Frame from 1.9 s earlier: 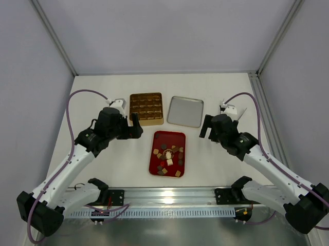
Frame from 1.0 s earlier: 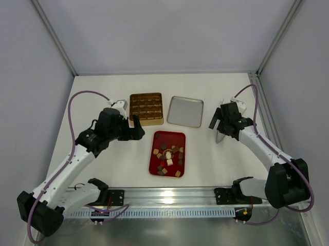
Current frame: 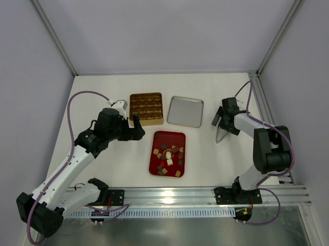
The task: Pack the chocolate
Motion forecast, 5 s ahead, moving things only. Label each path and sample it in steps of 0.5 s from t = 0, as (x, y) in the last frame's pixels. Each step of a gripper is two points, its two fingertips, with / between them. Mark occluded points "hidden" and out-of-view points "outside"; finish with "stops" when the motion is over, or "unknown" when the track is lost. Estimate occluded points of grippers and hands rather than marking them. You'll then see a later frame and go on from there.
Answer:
metal tongs: (228, 120) (228, 120) (227, 120) (218, 121) (208, 123) (195, 135) (189, 147) (187, 155) (186, 157) stops
robot's right gripper: (217, 126)/(231, 132) (218, 125)/(230, 130) (219, 126)/(228, 129) (221, 119)/(229, 123) (212, 122)/(220, 124) (193, 138)/(200, 138) (184, 156)/(191, 154) (185, 160)/(192, 158) (184, 162)/(191, 160) stops

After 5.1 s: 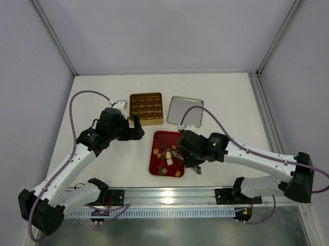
metal tongs: (186, 159) (186, 157) (183, 151) (165, 127) (149, 106) (145, 105) (143, 104) (143, 103) (164, 107) (178, 141) (177, 154)
brown rectangular chocolate: (176, 150) (176, 148) (170, 139) (154, 116) (139, 96) (137, 97) stops
robot's left gripper: (126, 133)/(144, 132) (126, 133)/(144, 132) (126, 132)/(143, 132) (117, 130)/(136, 128) (108, 133)/(127, 131) (105, 135)/(125, 133) (105, 135)/(125, 133) (105, 135)/(125, 133) (105, 135)/(125, 133) (109, 136)/(128, 134) (110, 135)/(129, 133)
robot's right gripper: (185, 164)/(191, 162) (184, 161)/(190, 159) (182, 154)/(187, 153) (164, 126)/(170, 124) (146, 109)/(151, 108) (142, 109)/(146, 108) (141, 109)/(147, 108) (140, 108)/(147, 106) (161, 112)/(168, 111) (179, 148)/(186, 146) (176, 159)/(182, 156)

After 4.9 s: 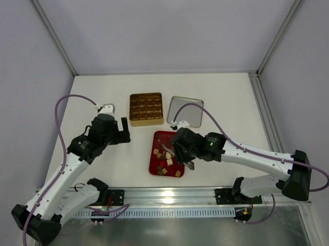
metal tongs: (177, 153) (177, 156) (176, 157) (176, 158) (176, 158) (176, 156) (175, 153) (169, 135) (157, 113) (149, 103) (149, 105)
dark round chocolate: (163, 147) (163, 147) (163, 147) (165, 147) (165, 147) (166, 145) (163, 141) (158, 123) (148, 102) (142, 95) (143, 98)
robot's right gripper: (176, 158)/(183, 155) (175, 160)/(182, 157) (174, 161)/(181, 158) (174, 162)/(181, 159) (175, 161)/(180, 159) (175, 159)/(180, 157) (175, 157)/(180, 155) (169, 140)/(174, 138) (155, 111)/(160, 110) (147, 109)/(151, 108) (147, 109)/(153, 108)

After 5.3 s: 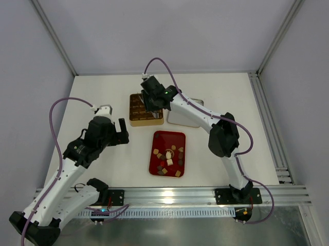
metal tongs: (149, 105) (156, 104) (167, 127) (172, 146) (174, 156) (175, 162) (175, 162) (176, 161) (176, 159) (177, 157) (171, 139)
caramel square chocolate: (159, 155) (159, 155) (159, 155) (159, 155) (159, 155) (159, 155) (160, 155) (163, 154) (164, 152) (164, 150) (159, 131)
robot's right gripper: (147, 109)/(153, 108) (149, 108)/(156, 107) (168, 129)/(174, 126) (173, 160)/(179, 155) (174, 165)/(179, 160) (174, 167)/(179, 163) (175, 167)/(179, 163) (176, 165)/(180, 161) (176, 162)/(181, 159) (177, 161)/(181, 158) (171, 141)/(175, 139)

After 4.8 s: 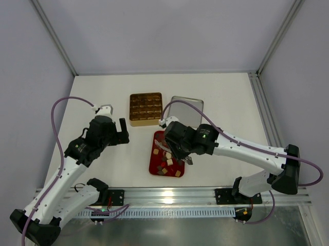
metal tongs: (174, 151) (167, 123) (160, 104) (158, 101) (165, 105) (176, 139) (179, 157) (179, 168) (176, 172) (175, 174) (175, 174)
caramel square chocolate: (160, 142) (157, 115) (152, 97) (150, 97) stops
robot's right gripper: (174, 155)/(178, 152) (165, 125)/(170, 123) (157, 107)/(162, 106) (156, 107)/(163, 105) (159, 107)/(166, 105) (178, 142)/(184, 139) (180, 162)/(186, 159) (176, 172)/(182, 168) (174, 176)/(179, 172) stops

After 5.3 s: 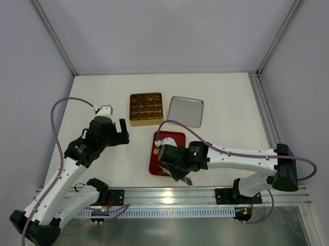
metal tongs: (175, 174) (174, 150) (171, 120) (165, 105) (164, 102) (164, 103) (167, 114) (173, 147) (178, 166) (180, 173) (179, 174)
dark square chocolate: (162, 166) (162, 141) (160, 110) (157, 96) (157, 94) (158, 96) stops
robot's right gripper: (174, 177)/(178, 174) (173, 161)/(177, 159) (168, 120)/(172, 119) (163, 106)/(166, 105) (163, 107)/(167, 106) (163, 107)/(168, 106) (165, 108)/(170, 107) (169, 147)/(175, 144) (177, 174)/(182, 171) (178, 177)/(184, 174) (177, 178)/(183, 175)

